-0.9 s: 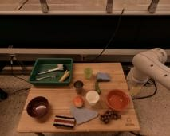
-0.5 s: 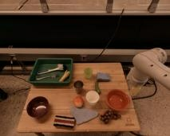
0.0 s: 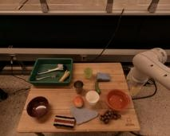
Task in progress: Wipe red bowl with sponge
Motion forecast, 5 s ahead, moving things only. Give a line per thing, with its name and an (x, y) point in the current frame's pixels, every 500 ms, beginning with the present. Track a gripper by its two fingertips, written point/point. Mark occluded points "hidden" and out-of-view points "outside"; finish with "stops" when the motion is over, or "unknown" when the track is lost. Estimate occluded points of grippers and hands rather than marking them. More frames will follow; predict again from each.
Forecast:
blue sponge: (103, 77) (103, 77) (103, 77) (103, 77) (103, 77) (103, 77) (103, 77) (104, 77) (107, 79) (109, 86) (113, 92)
robot's right gripper: (131, 96)/(127, 81) (131, 95)/(127, 79) (124, 83)/(121, 70) (118, 82)/(116, 69) (111, 83)/(109, 71) (107, 84)/(105, 73) (105, 82)/(103, 76) (106, 78)/(106, 77) (110, 80)/(109, 79) (112, 87)/(111, 86) (116, 93)/(115, 92)

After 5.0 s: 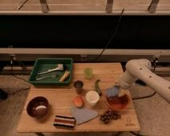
blue sponge: (113, 92) (118, 97) (121, 96) (114, 95) (112, 97) (117, 102) (123, 99) (118, 94) (113, 94) (115, 98) (117, 99)
red bowl: (118, 100) (118, 100) (118, 100) (118, 100) (118, 99) (117, 99) (117, 99) (117, 99) (115, 98) stops
robot's right gripper: (116, 93)/(115, 92) (121, 98)/(121, 97) (129, 97)/(128, 96) (120, 96)/(119, 95) (113, 98)/(113, 97) (121, 103)/(120, 102) (126, 100)/(126, 99) (122, 96)/(122, 95) (115, 95)/(115, 94) (116, 99)/(116, 98) (123, 101)/(122, 100)

